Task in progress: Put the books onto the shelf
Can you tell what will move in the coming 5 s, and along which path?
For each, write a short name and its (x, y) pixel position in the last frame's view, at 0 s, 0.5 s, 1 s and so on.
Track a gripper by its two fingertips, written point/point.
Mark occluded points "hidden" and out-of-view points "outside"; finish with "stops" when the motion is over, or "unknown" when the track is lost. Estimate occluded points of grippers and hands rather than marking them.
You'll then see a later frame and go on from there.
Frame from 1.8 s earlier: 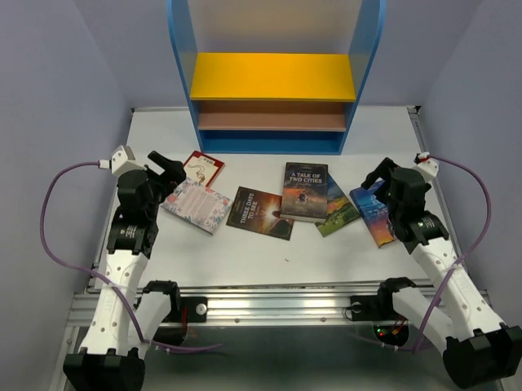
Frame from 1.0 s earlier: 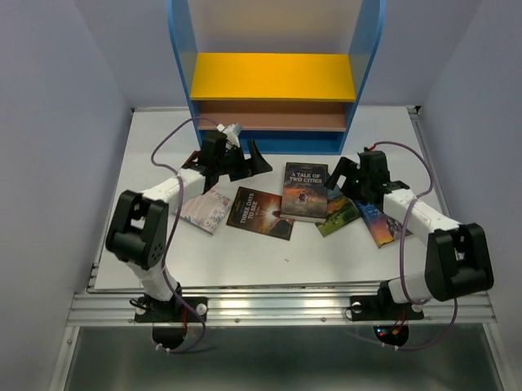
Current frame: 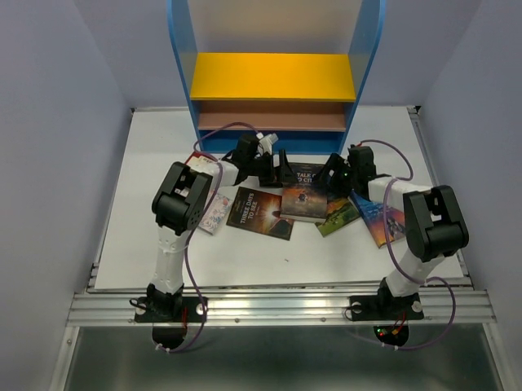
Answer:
dark A Tale of Two Cities book: (305, 192) (307, 195) (308, 194) (308, 189) (303, 168) (280, 124) (242, 71) (217, 39) (211, 39) (202, 41) (201, 42)
robot's left gripper: (283, 185)/(298, 182) (288, 194)/(299, 189) (298, 191)/(304, 187) (296, 194)/(300, 192) (295, 163)/(299, 164) (266, 118)/(273, 120) (227, 47)/(235, 48) (210, 41)/(217, 41) (201, 46)/(208, 45) (189, 45)/(209, 43) (185, 53)/(214, 48)
robot's right gripper: (312, 180)/(327, 190) (316, 182)/(325, 190) (316, 184)/(324, 192) (315, 185)/(325, 194) (327, 166)/(347, 173) (344, 161)/(368, 169) (341, 161)/(364, 169) stops

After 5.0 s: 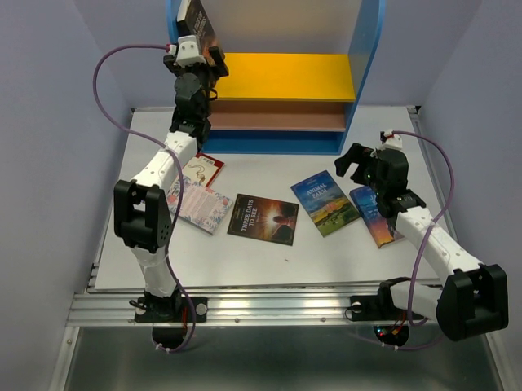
floral Little Women book: (196, 204) (196, 204) (196, 204) (196, 204) (196, 204) (197, 204) (203, 200) (228, 203) (237, 204) (237, 204) (244, 204)
brown Three Days to See book: (263, 219) (263, 219) (263, 219) (263, 219) (263, 219) (263, 219) (266, 224) (285, 248) (290, 253) stops
robot's left gripper: (185, 53)/(214, 48) (177, 67)/(205, 57) (188, 128)/(212, 117) (193, 214)/(211, 196) (185, 229)/(198, 208) (192, 225)/(203, 206) (198, 219)/(205, 208) (215, 217)/(223, 209) (215, 217)/(230, 202) (211, 213)/(228, 198) (230, 218)/(244, 208)
robot's right gripper: (338, 160)/(362, 166) (335, 162)/(359, 168) (324, 166)/(347, 170) (279, 181)/(297, 177) (236, 190)/(252, 182) (224, 201)/(237, 193) (223, 203)/(231, 197) (246, 222)/(254, 218) (250, 209)/(266, 206) (245, 203)/(261, 200) (248, 210)/(263, 208)

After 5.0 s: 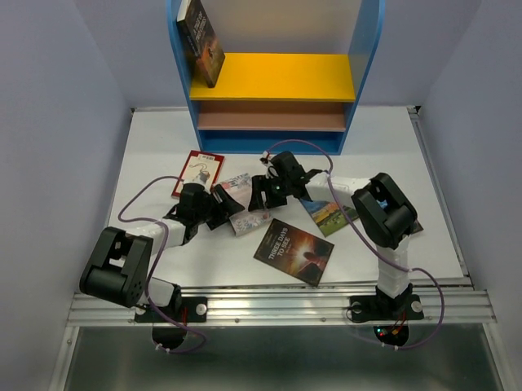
floral Little Women book: (244, 204) (251, 196) (258, 189) (254, 185) (249, 186) (246, 186) (251, 181) (262, 176) (274, 180) (278, 181) (280, 176)
robot's left gripper: (230, 218)/(244, 208) (243, 218)/(248, 214) (243, 196)/(247, 192) (243, 191)/(246, 186) (239, 194)/(242, 188) (239, 194)/(242, 188) (242, 194)/(254, 176) (244, 158)/(265, 160) (264, 151)/(268, 179) (275, 169)/(272, 186) (274, 173)/(273, 180)
robot's right gripper: (248, 210)/(263, 208) (256, 205)/(271, 204) (268, 180)/(289, 183) (271, 215)/(289, 199) (260, 217)/(273, 190) (254, 216)/(264, 190) (258, 198)/(261, 191) (293, 170)/(296, 162) (293, 177)/(293, 169) (294, 182)/(294, 174) (292, 181)/(294, 159)

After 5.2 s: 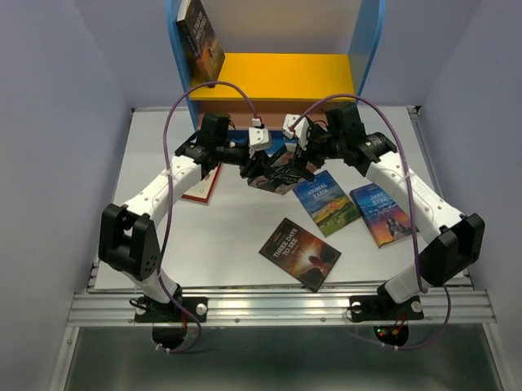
floral Little Women book: (280, 170) (273, 128) (254, 66) (234, 37) (226, 39) (217, 39) (212, 40) stops
robot's left gripper: (274, 165)/(275, 171) (262, 136)/(266, 142) (243, 57)/(251, 59) (226, 49)/(234, 49) (219, 48)/(227, 48) (209, 51)/(216, 49) (202, 53)/(215, 50) (196, 54)/(217, 48) (191, 76)/(220, 68) (170, 155)/(193, 142) (176, 180)/(196, 167)
robot's right gripper: (290, 171)/(298, 142) (325, 113)/(359, 93) (335, 108)/(372, 98) (343, 107)/(381, 101) (343, 108)/(380, 104) (342, 111)/(379, 106) (343, 111)/(379, 106) (339, 113)/(376, 108) (329, 121)/(363, 115) (304, 147)/(332, 139) (296, 162)/(322, 155)

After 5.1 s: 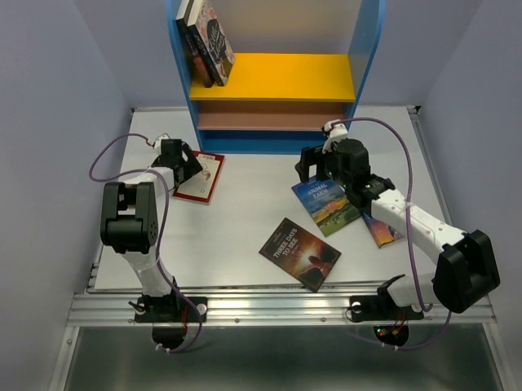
red-bordered cream book: (198, 177) (227, 179) (255, 181) (255, 181) (255, 181) (257, 183) (261, 184) (263, 181) (262, 180) (264, 168) (268, 165)
robot's left gripper: (176, 182)/(196, 169) (196, 186)/(216, 176) (260, 212)/(282, 209) (227, 159)/(250, 153) (219, 167)/(239, 162) (228, 173)/(237, 170) (234, 185)/(238, 183) (238, 187)/(242, 185) (237, 187)/(242, 185) (260, 184)/(280, 196) (259, 183)/(279, 200)
robot's right gripper: (297, 165)/(322, 158) (297, 169)/(322, 162) (298, 175)/(323, 169) (287, 191)/(309, 192) (274, 198)/(294, 204) (269, 194)/(288, 202) (269, 188)/(287, 198) (273, 179)/(285, 186) (276, 184)/(277, 184) (275, 175)/(277, 175) (275, 176)/(277, 177)

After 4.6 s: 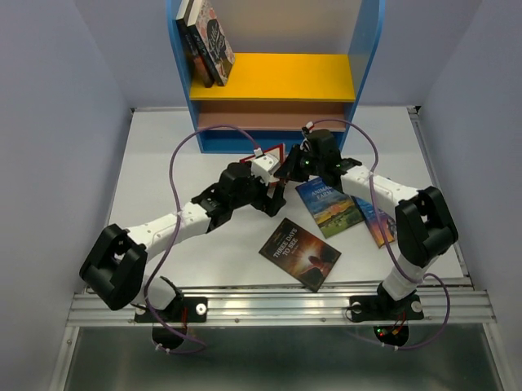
red-bordered cream book: (264, 167) (269, 165) (275, 163) (280, 161) (271, 152) (263, 47) (249, 45) (235, 43) (224, 42) stops
robot's left gripper: (265, 185)/(284, 201) (258, 180)/(278, 196) (264, 183)/(271, 189) (266, 181)/(269, 184) (260, 164)/(264, 166) (252, 62)/(257, 63) (245, 31)/(249, 31) (229, 47)/(233, 47) (219, 49)/(223, 48) (211, 49)/(220, 48) (208, 49)/(230, 46)
robot's right gripper: (274, 174)/(276, 175) (274, 176)/(277, 176) (273, 175)/(275, 176) (271, 150)/(293, 158) (331, 108)/(358, 119) (339, 138)/(367, 147) stops

